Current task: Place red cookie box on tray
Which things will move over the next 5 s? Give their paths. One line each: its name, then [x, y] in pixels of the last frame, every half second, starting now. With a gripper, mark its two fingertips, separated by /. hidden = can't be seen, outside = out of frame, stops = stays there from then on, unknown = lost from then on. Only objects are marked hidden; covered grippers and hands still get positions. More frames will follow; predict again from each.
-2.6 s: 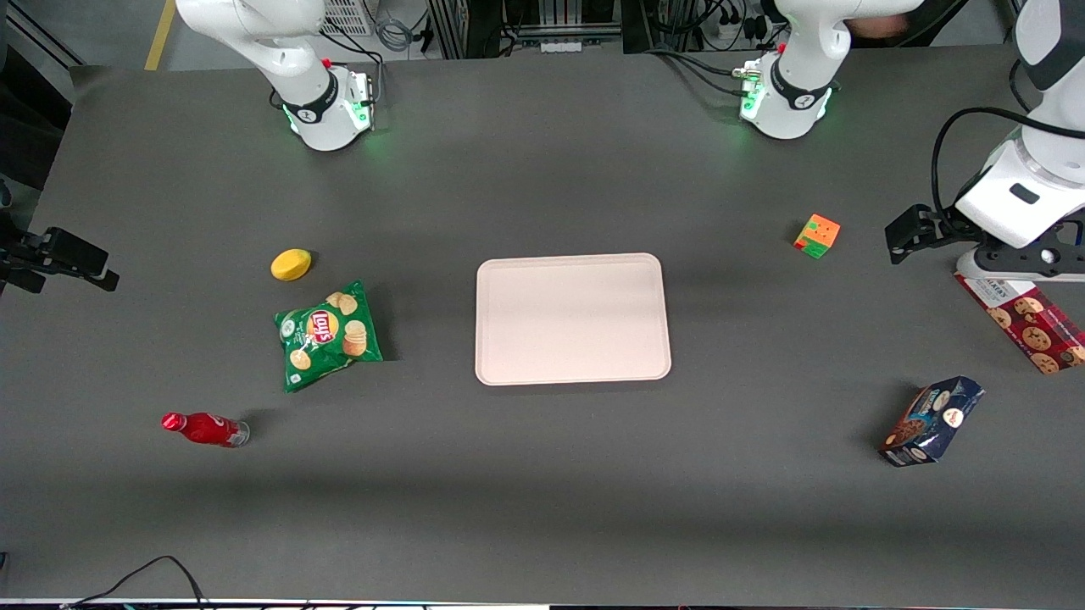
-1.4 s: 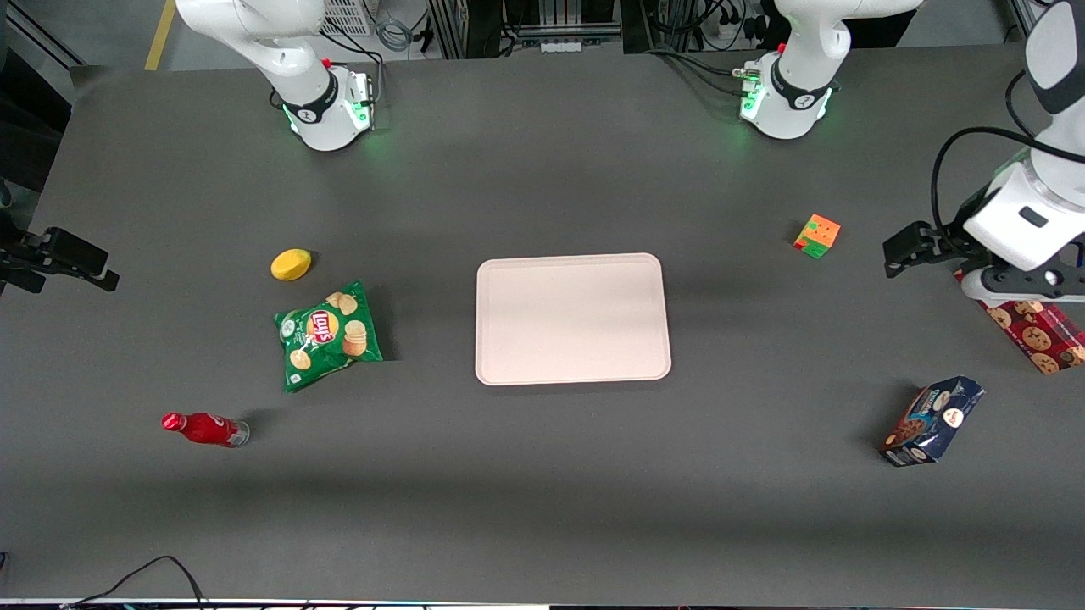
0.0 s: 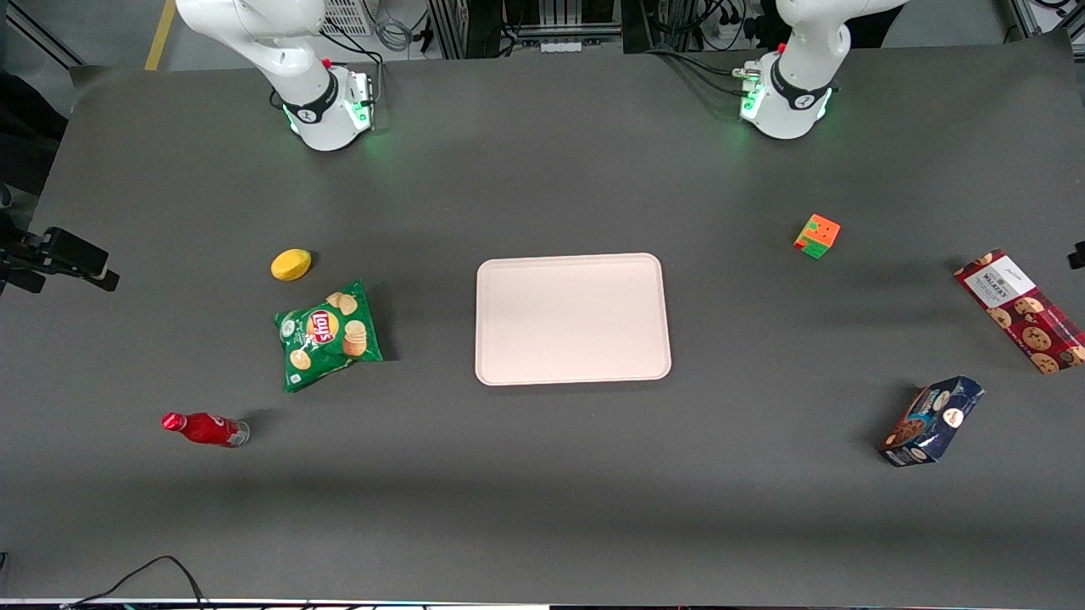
red cookie box: [1022, 312] [1022, 312] [1022, 312] [1022, 312] [1022, 312] [1022, 312] [1022, 313] [1022, 313] [1040, 316] [1072, 310] [1083, 298]
gripper: [1070, 262]/outside [1071, 260]/outside [1040, 284]/outside [1032, 285]/[1076, 268] [1027, 298]/[1067, 276] [1022, 313]/[1061, 291] [1006, 329]/[1044, 309] [1008, 329]/[1036, 316] [1020, 331]/[1033, 326] outside outside

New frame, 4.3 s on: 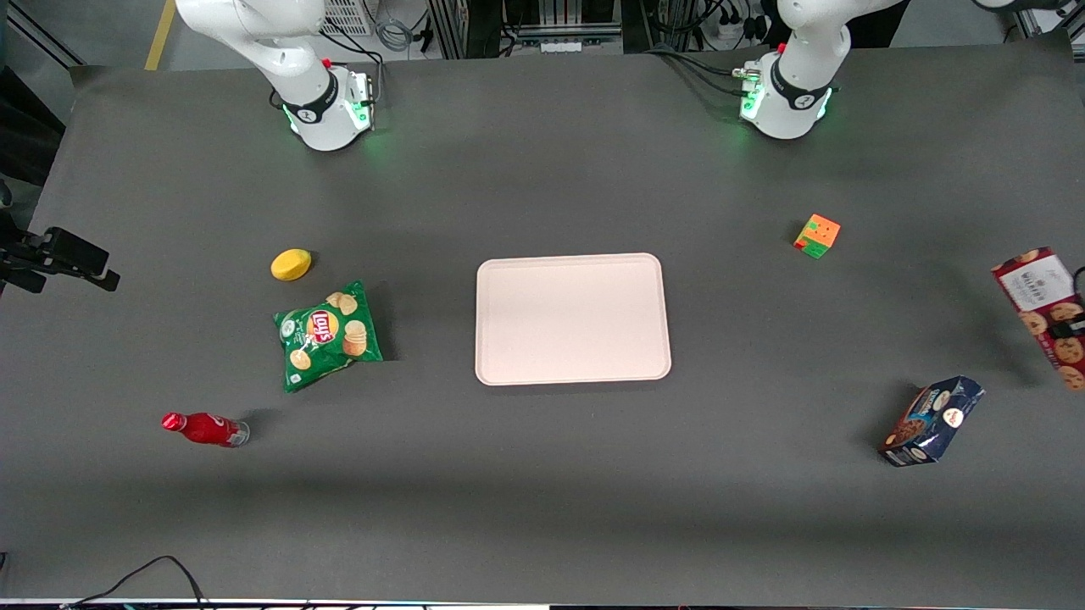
red cookie box: [1060, 319] [1083, 301] [1083, 294] [1000, 291] [814, 282] [691, 281] [648, 287] [633, 297] [639, 308] stops
gripper: [1045, 333]/[1058, 329] outside outside [988, 311]/[1006, 306] [800, 304]/[818, 300] [680, 301]/[697, 297] [638, 294]/[654, 293] [621, 295]/[636, 294] [631, 318]/[645, 317] stops

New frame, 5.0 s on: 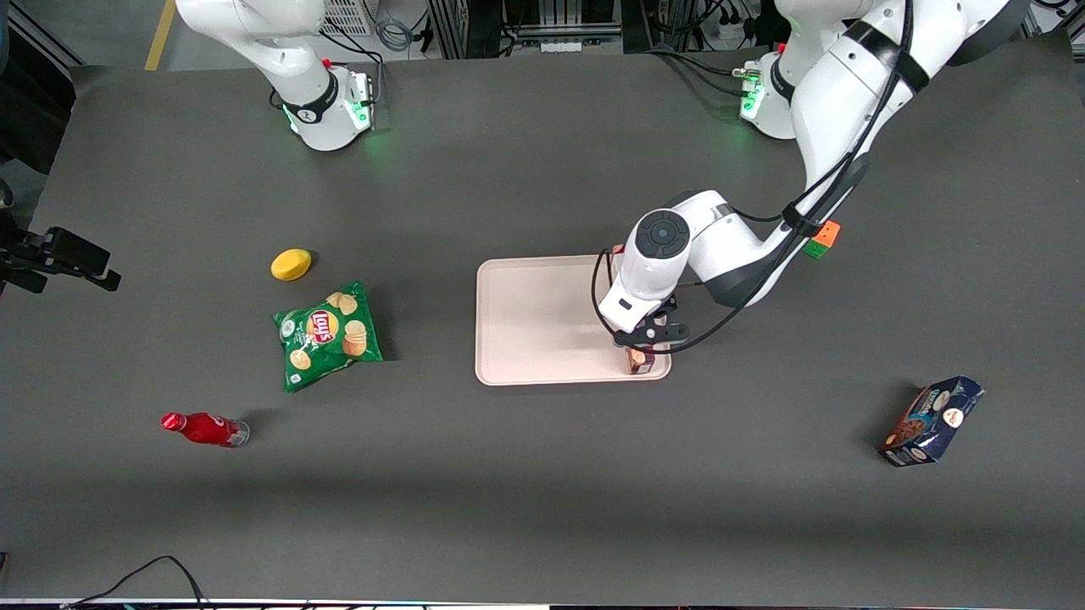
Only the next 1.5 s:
gripper: [626, 322]/[640, 321] [615, 320]/[643, 317] [608, 320]/[652, 316] [614, 318]/[664, 316]

